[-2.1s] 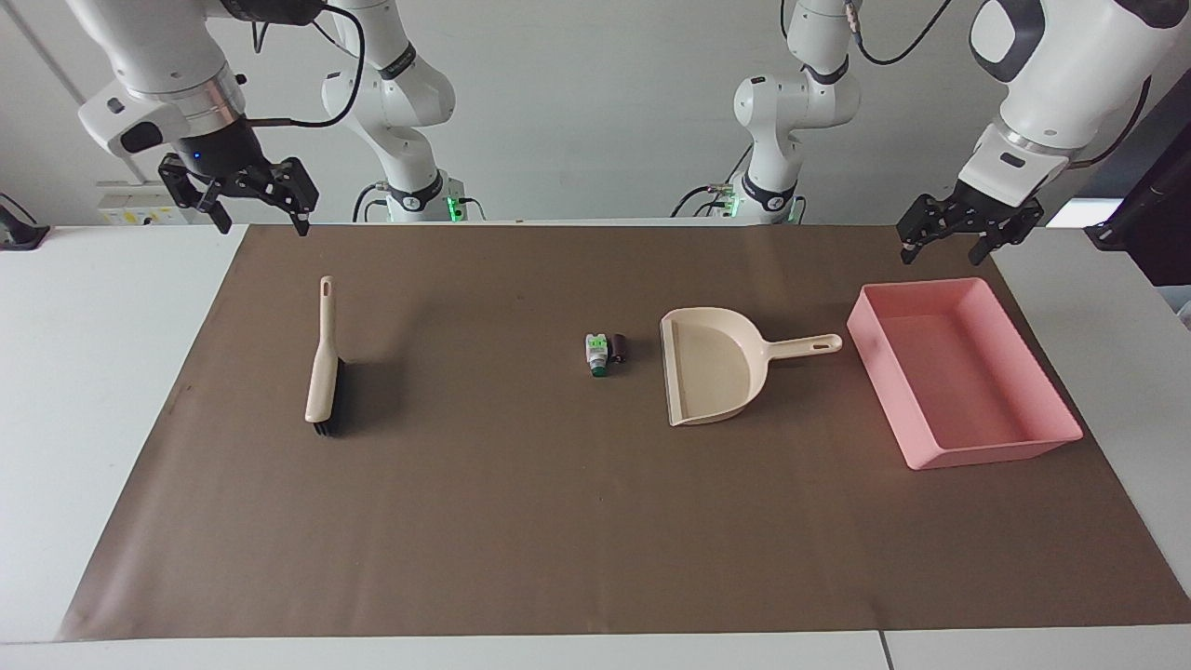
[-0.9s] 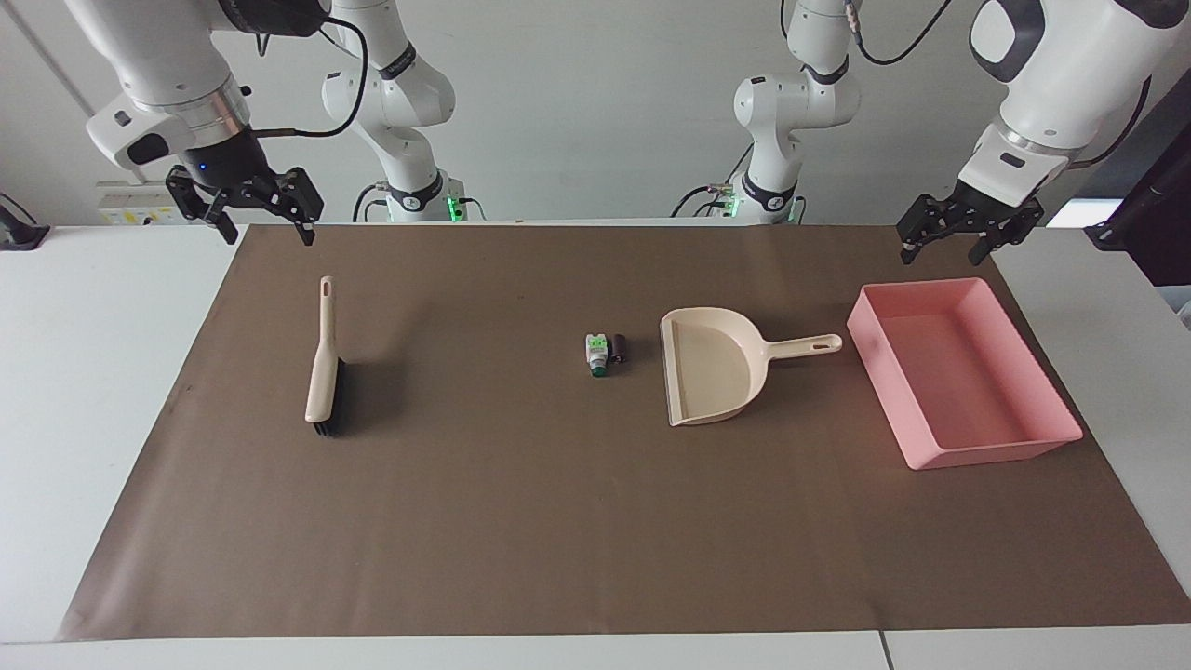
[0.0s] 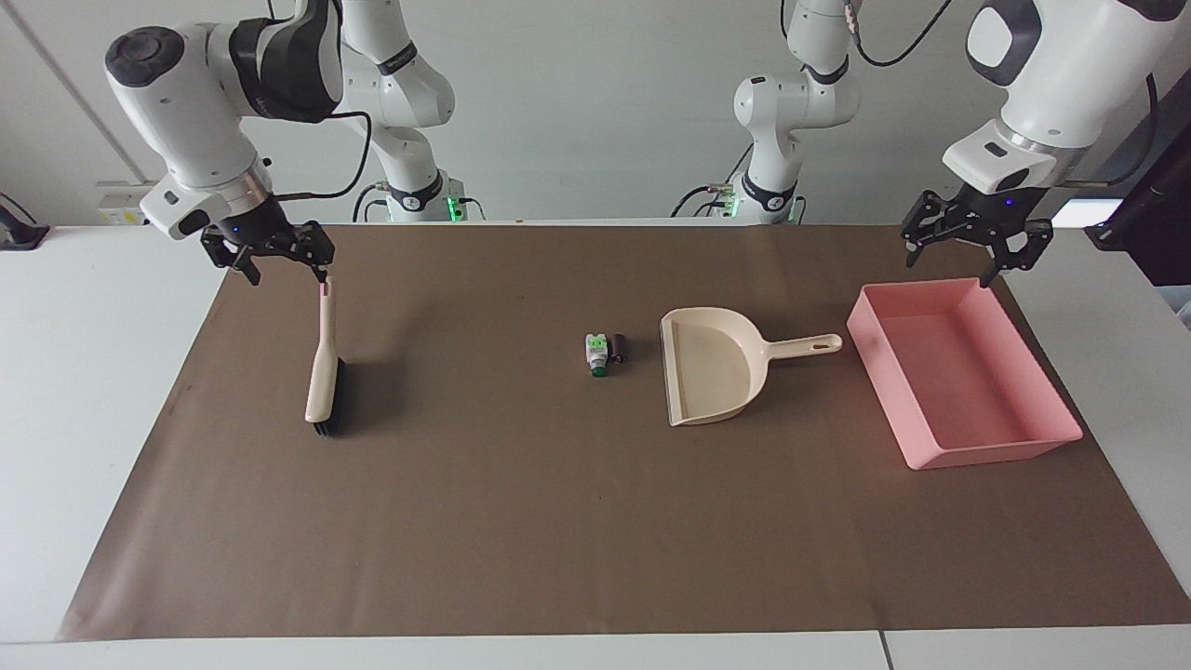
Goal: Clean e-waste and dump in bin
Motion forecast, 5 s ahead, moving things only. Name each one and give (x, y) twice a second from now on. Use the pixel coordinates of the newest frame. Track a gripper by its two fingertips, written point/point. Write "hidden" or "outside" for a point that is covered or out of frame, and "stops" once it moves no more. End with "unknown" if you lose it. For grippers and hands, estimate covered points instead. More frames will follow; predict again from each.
beige hand brush: (326, 365) (326, 365) (326, 365) (324, 365) (322, 366) (357, 354) (445, 326) (511, 312) (545, 317) (593, 321) (653, 310)
beige dustpan: (726, 363) (726, 363) (726, 363) (726, 363) (726, 363) (726, 364) (733, 363) (724, 358) (706, 353) stops
green and white push-button switch: (597, 354) (597, 354) (597, 354) (597, 354) (597, 354) (597, 354) (597, 354) (597, 354) (599, 354) (613, 353) (679, 347)
small black electronic component: (618, 348) (618, 348) (618, 348) (618, 348) (618, 348) (618, 348) (618, 348) (618, 348) (619, 348) (631, 347) (709, 339)
robot's left gripper: (918, 261)/(986, 279) (900, 280)/(947, 319) (831, 306)/(852, 348) (789, 319)/(804, 358) (784, 332)/(799, 370) (785, 342)/(795, 364) (791, 345)/(797, 358) (784, 340)/(788, 354) (767, 334)/(771, 347) stops
robot's right gripper: (258, 281)/(321, 279) (292, 321)/(345, 318) (304, 322)/(352, 319) (311, 324)/(348, 321) (324, 325)/(337, 324) (343, 308)/(358, 308) (448, 276)/(462, 277) (512, 262)/(525, 263) (534, 271)/(547, 271) (580, 277)/(593, 277) (645, 268)/(657, 266)

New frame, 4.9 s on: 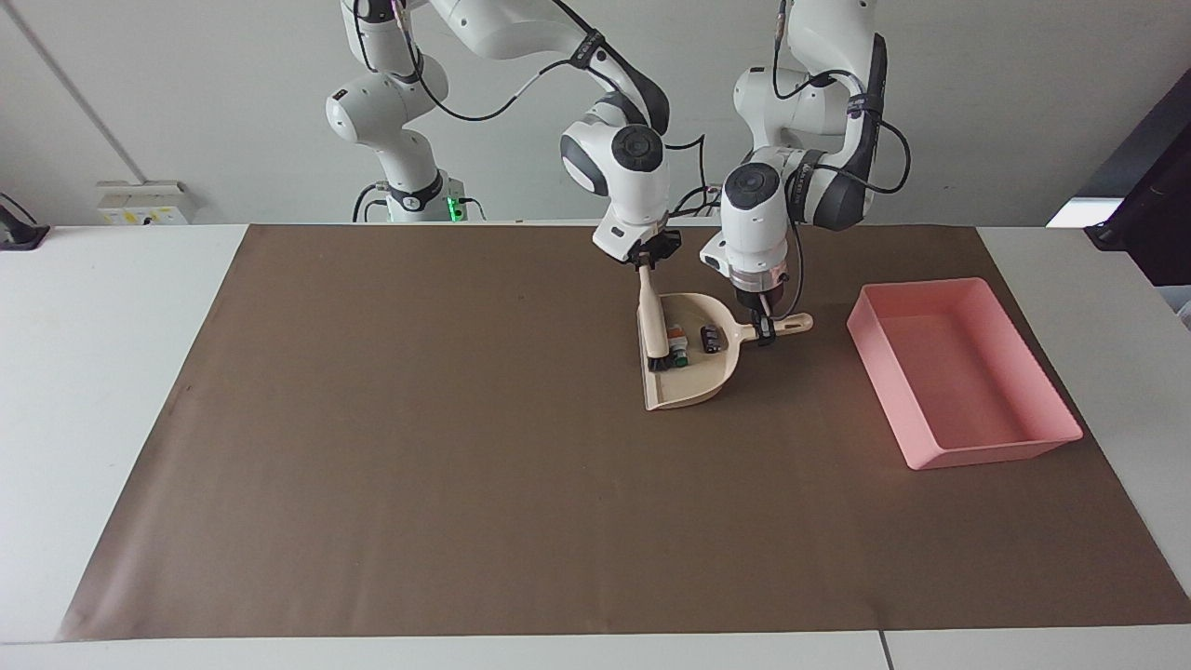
beige hand brush: (651, 311) (667, 303) (582, 295) (422, 340) (344, 370) (344, 372) (346, 370) (350, 361) stops
beige dustpan: (698, 348) (701, 348) (705, 349) (720, 354) (784, 348) (917, 330) (1002, 324) (1035, 331) (1061, 330) (1066, 329) (1082, 321)
green and white push-button switch: (677, 346) (688, 349) (694, 349) (709, 354) (773, 348) (907, 328) (990, 321) (1024, 329) (1007, 338) (922, 373) (916, 378)
small black electronic component: (709, 339) (709, 342) (713, 343) (729, 348) (801, 343) (932, 319) (1013, 310) (1043, 318) (1029, 328) (941, 414) (958, 441)
robot's left gripper: (762, 331)/(765, 344) (764, 335)/(766, 349) (766, 338)/(769, 351) (785, 344)/(789, 357) (855, 337)/(861, 352) (1001, 303)/(1013, 318) (1070, 286)/(1088, 299) (1114, 288)/(1130, 301) (1149, 279)/(1164, 294) (1160, 269)/(1174, 285) (1176, 256)/outside
robot's right gripper: (639, 268)/(651, 267) (659, 262)/(672, 259) (568, 246)/(583, 245) (418, 281)/(433, 281) (342, 318)/(357, 318) (343, 326)/(357, 325) (341, 323)/(363, 323) (287, 327)/(343, 327) (220, 247)/(287, 255) (203, 200)/(270, 212) (216, 209)/(283, 220)

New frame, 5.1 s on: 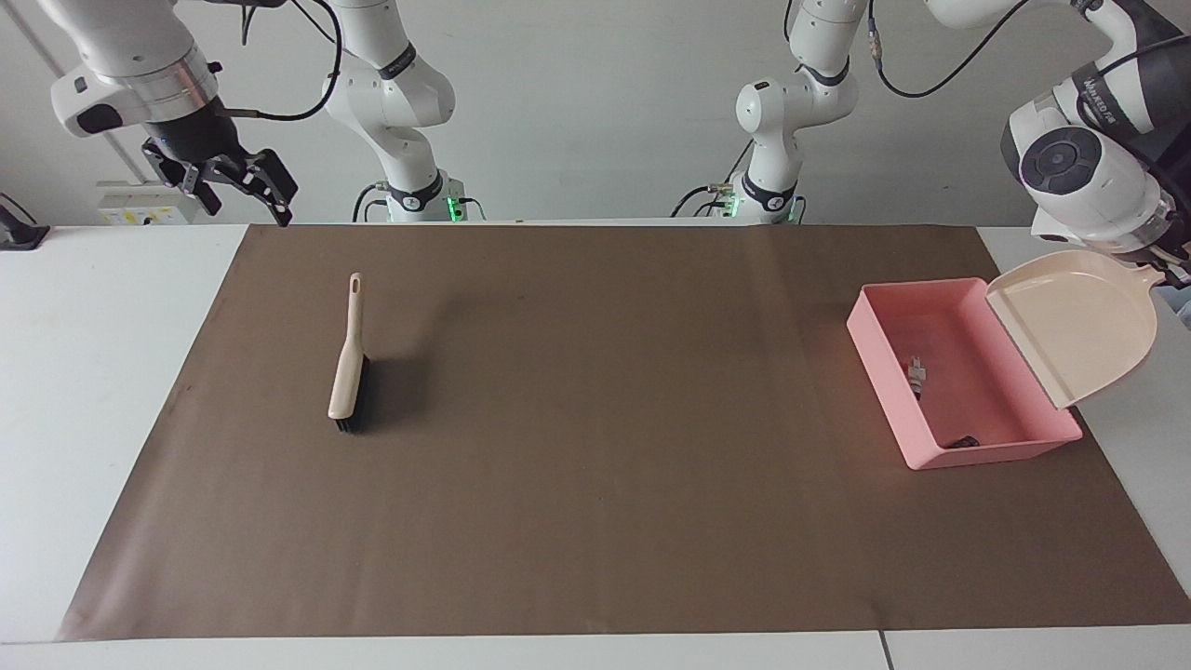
beige dustpan: (1085, 320) (1049, 322) (960, 319) (831, 333) (731, 351) (705, 352) (692, 350) stops
robot's left gripper: (1179, 254)/outside (1144, 260)/(1160, 275) (1060, 270)/(1073, 286) (906, 310)/(912, 326) (794, 330)/(799, 345) (766, 335)/(770, 349) (754, 336)/(757, 349) (742, 331)/(746, 349) (752, 310)/(777, 343) (820, 309)/(871, 328) (890, 293)/(948, 300)
robot's right gripper: (216, 210)/(282, 221) (221, 215)/(287, 224) (221, 212)/(288, 221) (229, 218)/(296, 226) (231, 218)/(297, 227) (231, 218)/(297, 227) (231, 218)/(297, 227) (225, 225)/(292, 233) stops

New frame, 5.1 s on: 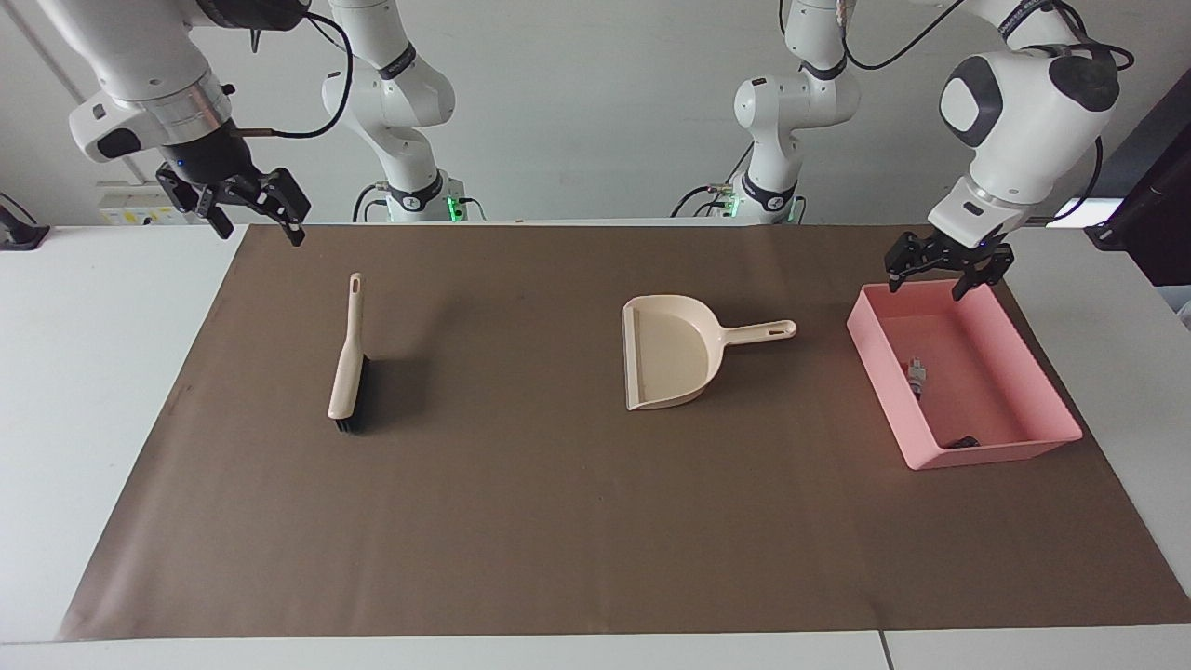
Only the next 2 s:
robot's left gripper: (900, 287)/(958, 294) (932, 265)/(992, 265) (935, 260)/(993, 255) (934, 261)/(991, 255) (928, 267)/(985, 261)

